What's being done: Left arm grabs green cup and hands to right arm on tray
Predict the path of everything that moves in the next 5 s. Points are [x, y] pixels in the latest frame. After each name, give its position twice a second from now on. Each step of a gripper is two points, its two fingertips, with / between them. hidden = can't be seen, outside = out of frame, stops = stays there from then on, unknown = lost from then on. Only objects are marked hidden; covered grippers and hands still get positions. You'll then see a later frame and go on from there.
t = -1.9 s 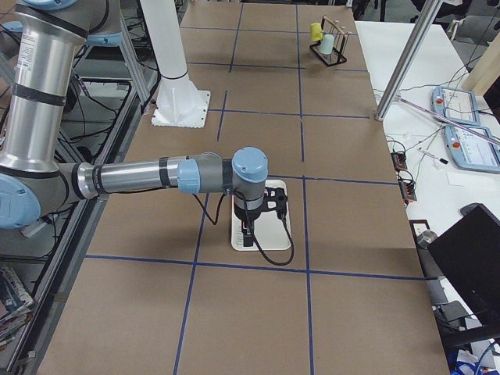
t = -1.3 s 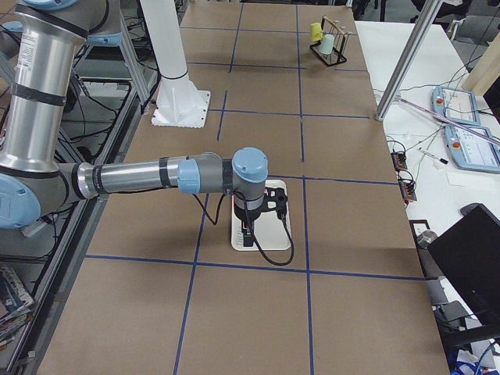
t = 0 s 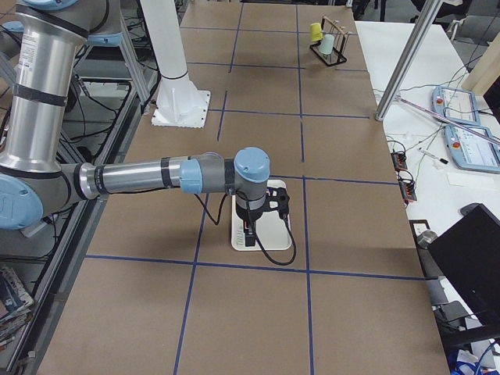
pale green cup: [327, 44] [327, 44] [327, 44] [327, 44] [327, 44] [327, 44] [327, 44] [327, 44] [327, 44] [328, 34] [330, 24]
robot's left gripper: outside/[302, 3] [318, 15]/[318, 21] [328, 28]/[329, 36] [330, 36]/[331, 44] [329, 38]/[330, 46] [328, 40]/[329, 48] [328, 40]/[329, 49] [328, 41]/[329, 49] [329, 41]/[329, 47] [331, 33]/[332, 38] [331, 20]/[332, 24]

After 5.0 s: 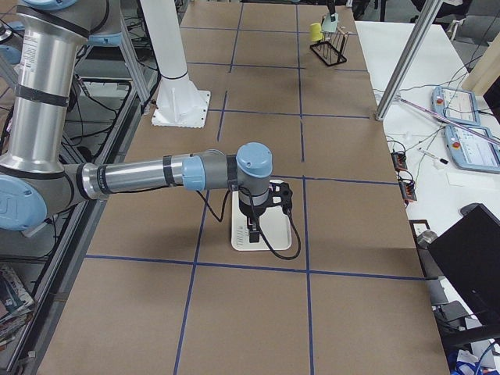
pale green cup: [330, 23] [322, 31] [314, 39] [302, 46] [290, 46] [279, 46] [270, 50] [266, 52] stops
robot's left gripper: [331, 20]/[332, 24] [326, 25]/[328, 27] [314, 38]/[317, 37] [302, 47]/[306, 43] [290, 47]/[295, 40] [278, 49]/[283, 40] [269, 53]/[273, 44] [264, 54]/[269, 45] [260, 57]/[265, 48] stops
robot's right gripper: [251, 214]/[253, 239] [263, 193]/[265, 219] [278, 149]/[277, 173] [282, 103]/[279, 126] [265, 74]/[264, 96] [262, 52]/[262, 72] [265, 43]/[264, 63] [265, 41]/[264, 62] [264, 41]/[262, 61] [262, 38]/[260, 57] [262, 39]/[260, 55]

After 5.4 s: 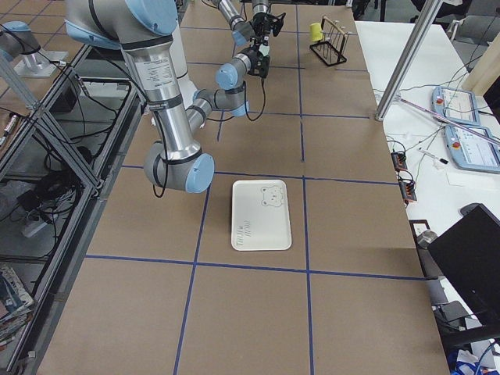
pale green cup: [263, 52] [263, 52] [263, 52] [263, 52] [263, 50] [267, 65] [271, 82] [274, 105] [276, 137] [278, 169] [275, 187]
robot's left gripper: [260, 57]/[265, 48] [260, 57]/[265, 48] [260, 58]/[265, 48] [260, 58]/[265, 48] [262, 60]/[269, 47] [278, 62]/[287, 50] [293, 68]/[301, 61] [294, 63]/[299, 68] [290, 41]/[289, 50] [282, 11]/[278, 19] outside/[267, 3]
robot's right gripper: [262, 41]/[261, 52] [262, 41]/[260, 52] [261, 43]/[260, 50] [261, 45]/[261, 48] [261, 45]/[261, 46] [261, 47]/[261, 48] [269, 67]/[268, 67] [274, 99]/[274, 99] [277, 131]/[277, 131] [277, 164]/[277, 165] [269, 188]/[269, 189]

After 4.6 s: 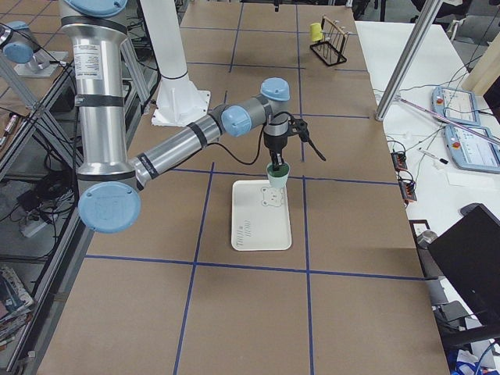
pale green cup: [278, 175] [275, 190] [271, 205] [270, 209] stops
robot's left gripper: [280, 7]/[276, 14] outside/[266, 1] outside stops
robot's right gripper: [275, 169]/[276, 170] [269, 191]/[269, 191] [273, 199]/[273, 200] [265, 196]/[266, 204] [263, 187]/[266, 206] [263, 184]/[267, 204] [252, 200]/[256, 224] [241, 215]/[241, 242] [241, 222]/[242, 248] stops

